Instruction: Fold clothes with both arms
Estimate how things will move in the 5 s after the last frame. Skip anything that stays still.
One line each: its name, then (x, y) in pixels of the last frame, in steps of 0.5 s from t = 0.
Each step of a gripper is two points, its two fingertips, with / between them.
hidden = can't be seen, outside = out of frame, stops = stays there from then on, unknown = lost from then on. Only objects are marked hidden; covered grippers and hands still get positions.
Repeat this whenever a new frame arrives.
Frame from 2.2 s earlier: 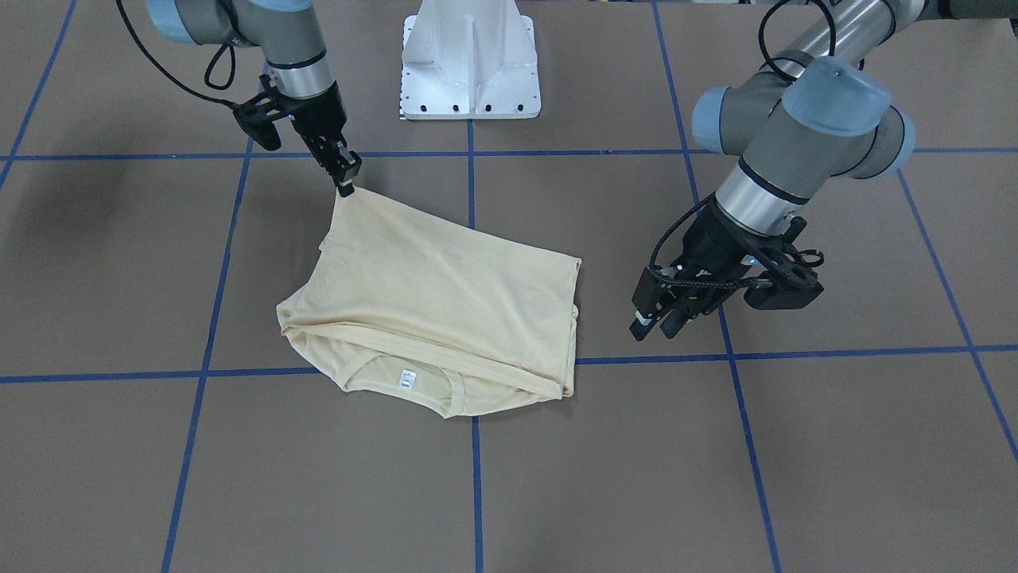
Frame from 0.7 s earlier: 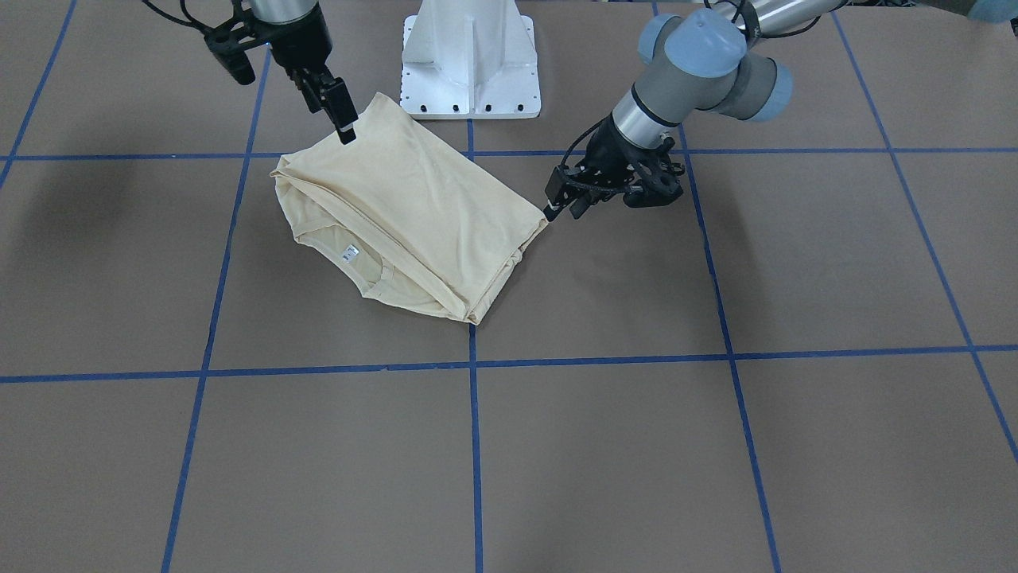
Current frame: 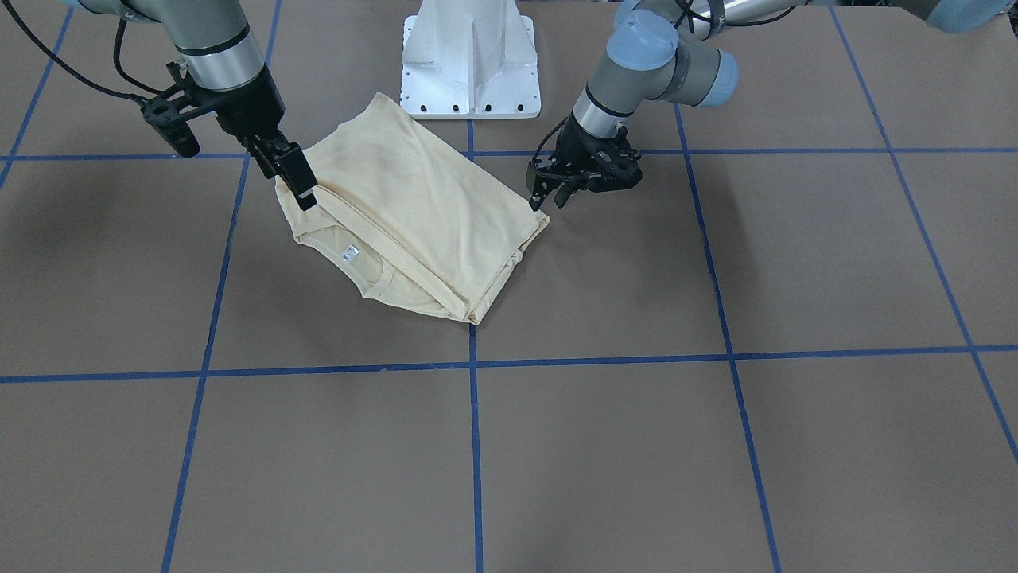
cream T-shirt: (407, 213) (407, 213) (407, 213) (407, 213) (418, 219) (454, 263) (482, 296) stops
robot's left gripper: (555, 208)/(532, 210) (557, 218)/(534, 220) (551, 222)/(531, 224) (540, 225)/(536, 226) (561, 259)/(560, 259) (570, 365)/(568, 365) (584, 411)/(563, 412) (651, 377)/(623, 375) (673, 349)/(645, 346) stops
robot's right gripper: (308, 210)/(275, 181) (303, 219)/(270, 189) (302, 223)/(269, 192) (301, 225)/(268, 194) (301, 227)/(269, 196) (329, 236)/(296, 208) (399, 225)/(361, 206) (446, 209)/(402, 198) (442, 189)/(419, 192) stops

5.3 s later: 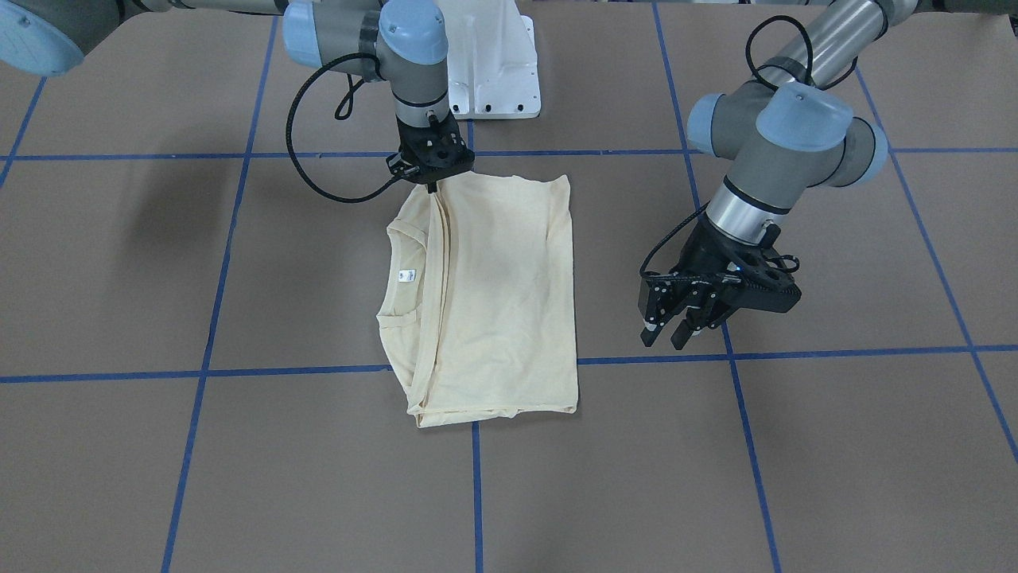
robot's left gripper: (673, 347)/(645, 344) (672, 346)/(644, 343) (672, 344)/(643, 340) (672, 343)/(643, 340) (672, 344)/(644, 340) (672, 343)/(643, 340) (672, 342)/(643, 339) (672, 342)/(643, 339) (672, 342)/(643, 339) (672, 341)/(643, 338) (652, 318)/(626, 318)
robot's right gripper: (431, 191)/(431, 191) (414, 187)/(414, 187) (408, 177)/(407, 177) (416, 178)/(399, 180) (437, 178)/(392, 167) (437, 184)/(404, 164) (436, 189)/(406, 167) (434, 193)/(407, 171) (429, 192)/(413, 178) (423, 185)/(422, 184) (420, 179)/(419, 178)

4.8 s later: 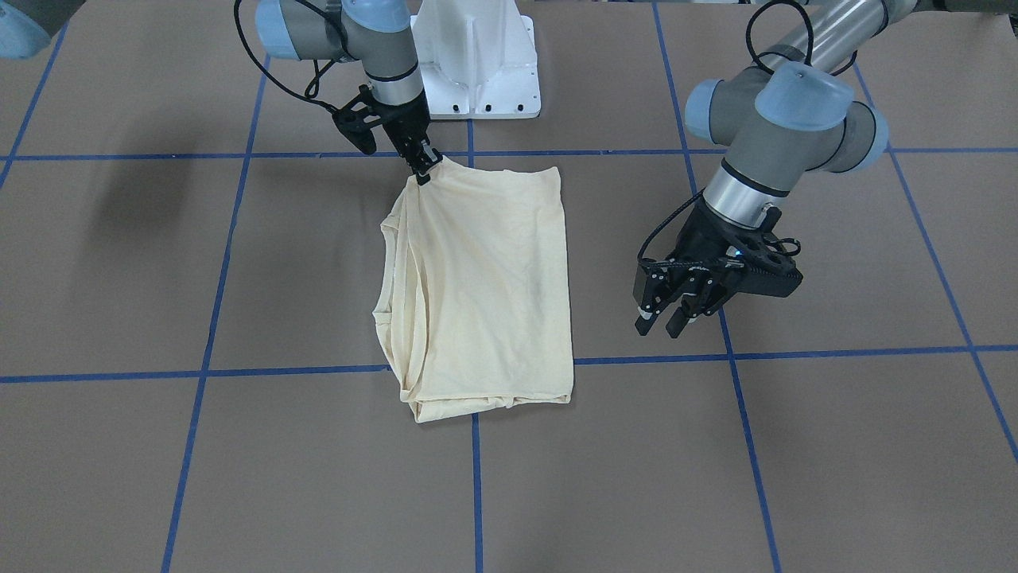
robot's left gripper: (668, 336)/(640, 333) (606, 273)/(582, 273) (559, 201)/(540, 203) (548, 172)/(530, 176) (541, 160)/(523, 164) (533, 153)/(521, 156) (530, 152)/(518, 155) (528, 154)/(518, 156) (524, 157)/(524, 157) (522, 155)/(522, 155) (519, 140)/(519, 140)
robot's right gripper: (423, 183)/(422, 182) (414, 175)/(413, 175) (398, 174)/(397, 173) stops

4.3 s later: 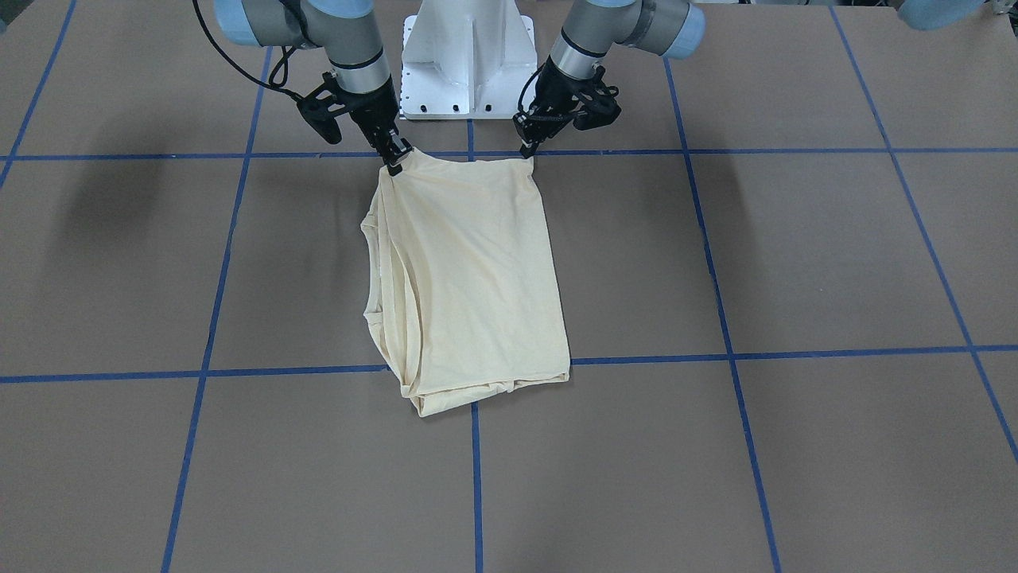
robot's left gripper: (523, 157)/(523, 157) (520, 146)/(520, 146) (520, 134)/(519, 134) (534, 149)/(523, 151) (535, 157)/(524, 159) (528, 159)/(518, 161) (522, 158)/(521, 158) (517, 130)/(517, 130) (515, 98)/(515, 99) (537, 142)/(536, 142) (555, 237)/(554, 237)
robot's right gripper: (395, 174)/(394, 173) (396, 173)/(395, 172) (396, 167)/(395, 166) (396, 167)/(395, 166) (396, 166)/(395, 165) (396, 166)/(395, 166) (396, 166)/(395, 165) (397, 164)/(396, 163) (391, 128)/(390, 127) (397, 191)/(396, 190) (394, 276)/(393, 275)

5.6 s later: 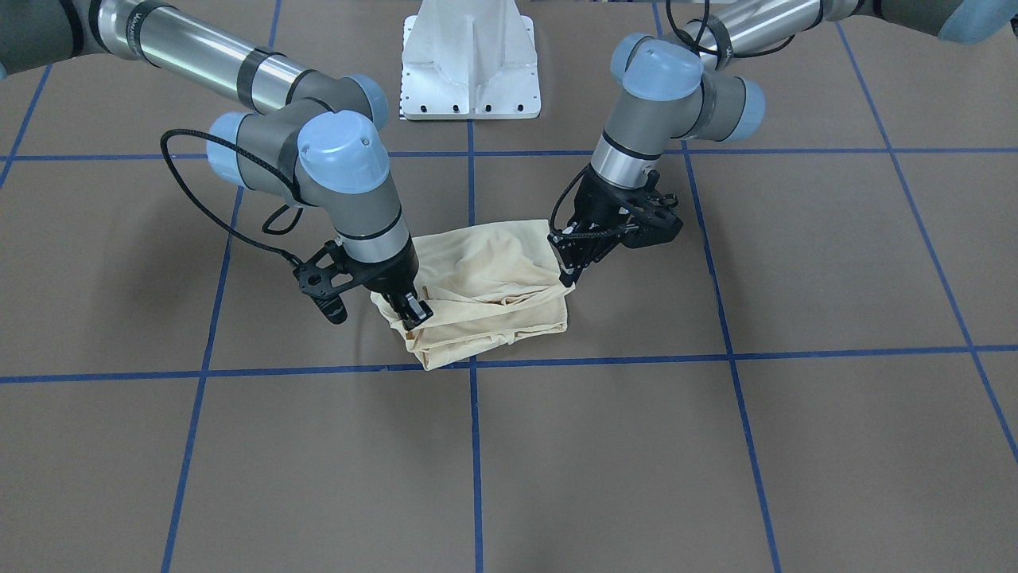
robot's left gripper: (567, 299)/(566, 299) (599, 348)/(576, 353) (627, 360)/(596, 363) (740, 346)/(704, 338) (963, 318)/(915, 301) outside outside outside/(1015, 231) outside outside outside
robot's right gripper: (413, 343)/(411, 341) (416, 409)/(393, 390) (352, 460)/(304, 425) (172, 440)/(116, 421) outside outside outside outside outside outside outside

